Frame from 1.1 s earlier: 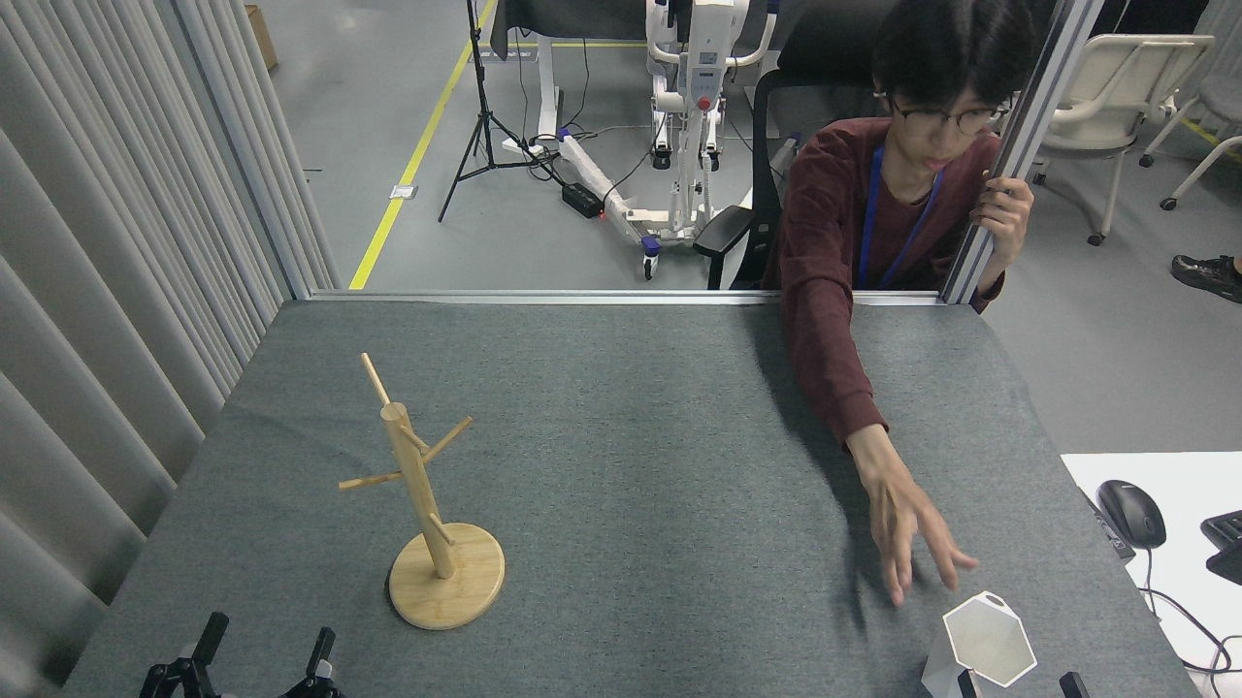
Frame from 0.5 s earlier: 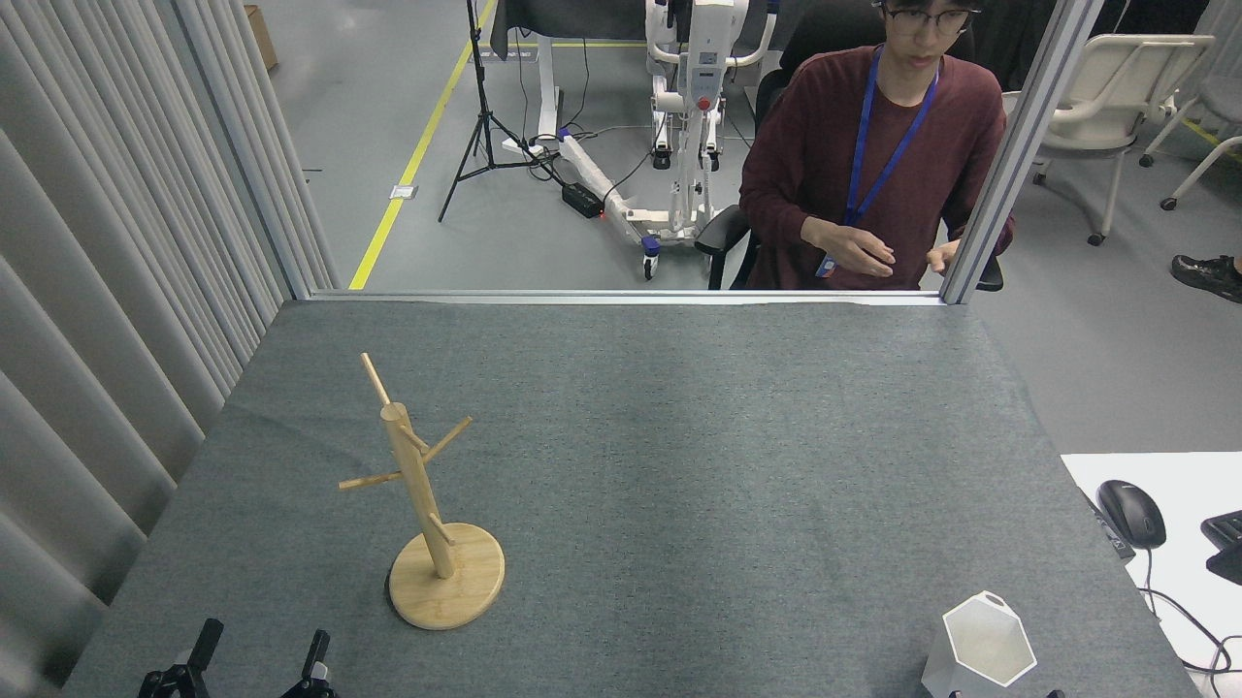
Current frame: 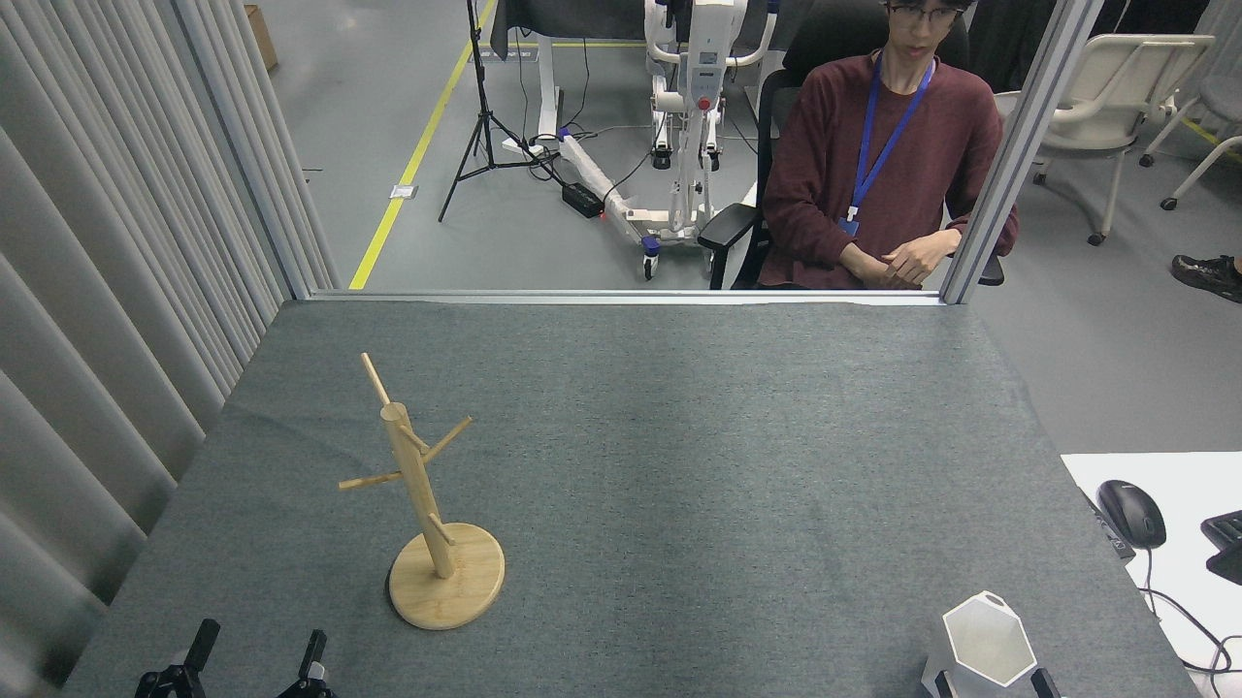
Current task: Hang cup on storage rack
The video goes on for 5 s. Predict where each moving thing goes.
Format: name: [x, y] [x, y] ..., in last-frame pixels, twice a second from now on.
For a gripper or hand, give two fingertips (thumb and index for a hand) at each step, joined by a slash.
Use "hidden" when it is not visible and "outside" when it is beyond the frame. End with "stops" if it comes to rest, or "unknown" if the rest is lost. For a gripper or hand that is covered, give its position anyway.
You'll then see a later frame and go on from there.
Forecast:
white hexagonal cup: [978, 650] [980, 644] [982, 641] [982, 644] [982, 643] [984, 642] [1002, 620] [997, 573] [825, 551] [714, 605] [654, 633]
robot's left gripper: [219, 617]/[317, 625] [218, 617]/[317, 626] [218, 617]/[317, 626] [218, 615]/[317, 624] [217, 615]/[316, 624] [207, 618]/[307, 626] [220, 615]/[318, 625] [500, 610]/[572, 672] [628, 617]/[691, 696] stops
robot's right gripper: [1031, 669]/[943, 674] [1025, 659]/[938, 663] [1023, 653]/[937, 659] [1034, 656]/[947, 663] [1042, 652]/[957, 659] [1025, 631]/[947, 637] [1016, 596]/[970, 601] [1036, 546]/[988, 551] [823, 530]/[779, 552] [708, 590]/[665, 622] [654, 620]/[610, 657]

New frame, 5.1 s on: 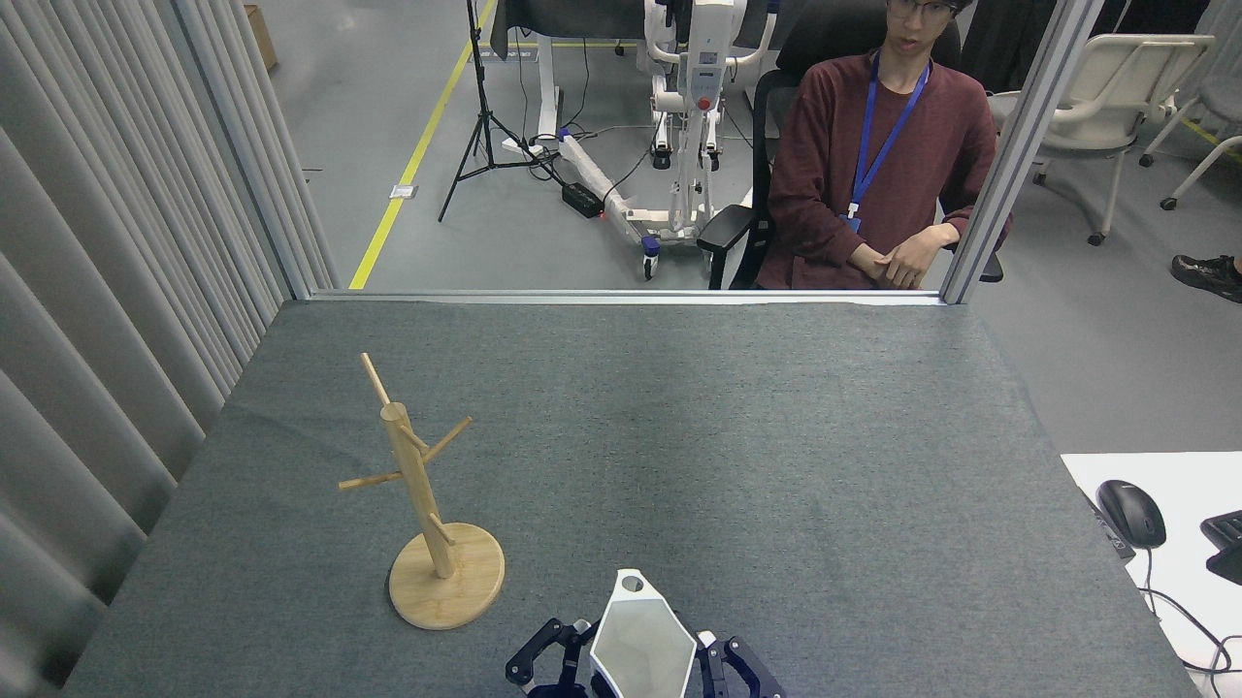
white hexagonal cup: [642, 638] [628, 640] [632, 638] [612, 632] [453, 609] [350, 570] [346, 532] [377, 523] [390, 522] stops
hand on the right: [877, 260]/[885, 283] [877, 260]/[885, 283] [877, 260]/[885, 283] [888, 261]/[893, 284] [907, 266]/[912, 287] [910, 267]/[918, 288] [902, 264]/[912, 287] stops
robot's left gripper: [624, 612]/[689, 693] [648, 619]/[675, 652] [648, 621]/[675, 655] [638, 617]/[666, 650] [475, 576]/[510, 597] [313, 529]/[356, 543] [353, 505]/[389, 526] [378, 495]/[424, 527] [360, 508]/[434, 555] [278, 572]/[366, 600] [233, 620]/[329, 634]
robot's right gripper: [646, 621]/[602, 658] [653, 617]/[571, 686] [661, 596]/[575, 665] [865, 528]/[786, 519] [960, 640]/[879, 645] [961, 628]/[879, 635] [962, 620]/[880, 627] [961, 618]/[879, 625] [960, 616]/[879, 623] [954, 609]/[872, 621] [1005, 654]/[916, 662]

